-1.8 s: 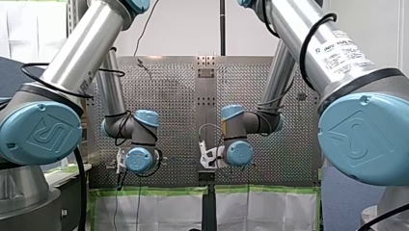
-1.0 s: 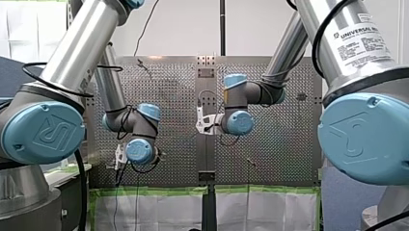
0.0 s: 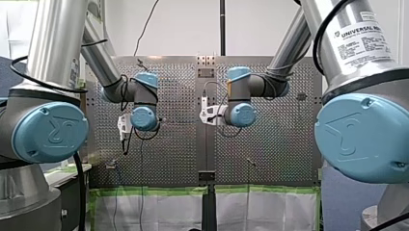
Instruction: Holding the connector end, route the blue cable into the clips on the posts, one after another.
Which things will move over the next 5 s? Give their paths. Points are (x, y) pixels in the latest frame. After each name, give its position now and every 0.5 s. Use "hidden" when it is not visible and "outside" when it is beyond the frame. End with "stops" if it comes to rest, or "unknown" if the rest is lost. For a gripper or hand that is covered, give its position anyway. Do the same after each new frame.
blue cable: (141, 167) (141, 160) (132, 150) (126, 141) (126, 136) (124, 133) (121, 131) (120, 130) stops
robot's left gripper: (157, 123) (154, 113) (149, 97) (145, 81) (142, 74) (134, 70) (133, 60) (132, 59) (130, 60) (129, 62) (128, 63)
robot's right gripper: (219, 116) (213, 102) (203, 100) (195, 90) (189, 80) (186, 70) (185, 63) (181, 58) (178, 56) (175, 58) (169, 57)

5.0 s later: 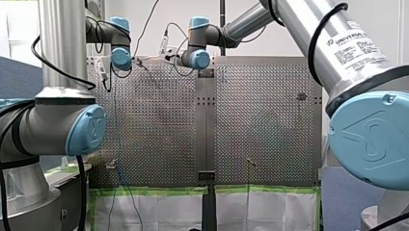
blue cable: (117, 131) (119, 133) (120, 133) (122, 134) (121, 134) (116, 133) (116, 133) (119, 134) (123, 134) (127, 134) (131, 135)
robot's left gripper: (128, 63) (127, 64) (129, 69) (130, 66) (129, 66) (130, 64) (130, 68) (130, 70) (129, 73) stops
robot's right gripper: (169, 57) (169, 58) (172, 60) (175, 61) (180, 61) (182, 60) stops

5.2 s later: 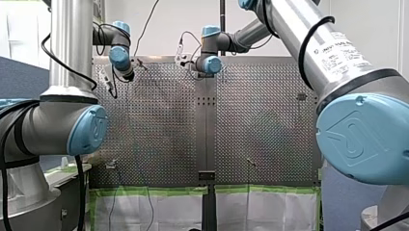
robot's left gripper: (131, 74) (132, 73) (131, 70) (132, 64) (135, 60) (136, 57) (138, 58) stops

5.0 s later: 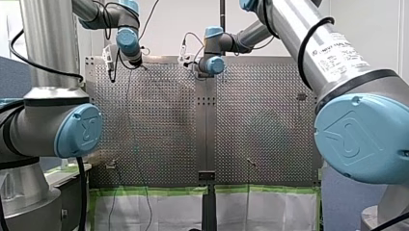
robot's left gripper: (138, 59) (139, 59) (139, 60) (139, 60) (140, 60) (144, 60) (152, 60) (156, 66) stops

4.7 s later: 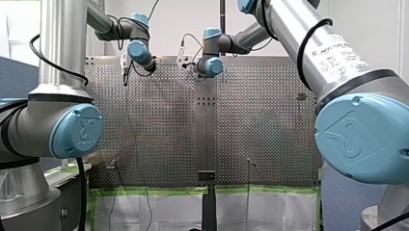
blue cable: (132, 132) (132, 132) (132, 132) (132, 132) (131, 132) (127, 130) (124, 127) (122, 123) (122, 118) (122, 110) (118, 105)
robot's left gripper: (154, 66) (154, 65) (154, 64) (153, 64) (153, 65) (154, 68) (158, 74) (164, 81) (170, 90) (182, 101) (189, 119)
robot's right gripper: (186, 64) (186, 64) (186, 64) (186, 64) (187, 65) (188, 67) (190, 74) (193, 85) (200, 99) (210, 113) (215, 124)

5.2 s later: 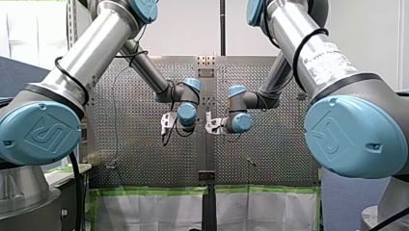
blue cable: (115, 100) (117, 96) (121, 93) (119, 90) (118, 88) (121, 85) (125, 82) (129, 80) (133, 77) (137, 74) (140, 71)
robot's left gripper: (191, 127) (194, 135) (197, 142) (201, 154) (206, 156) (210, 166) (222, 172) (234, 176) (239, 173) (241, 172) (243, 173)
robot's right gripper: (219, 129) (225, 136) (233, 147) (239, 150) (246, 161) (255, 163) (265, 174) (270, 174) (270, 173) (270, 171) (274, 171)

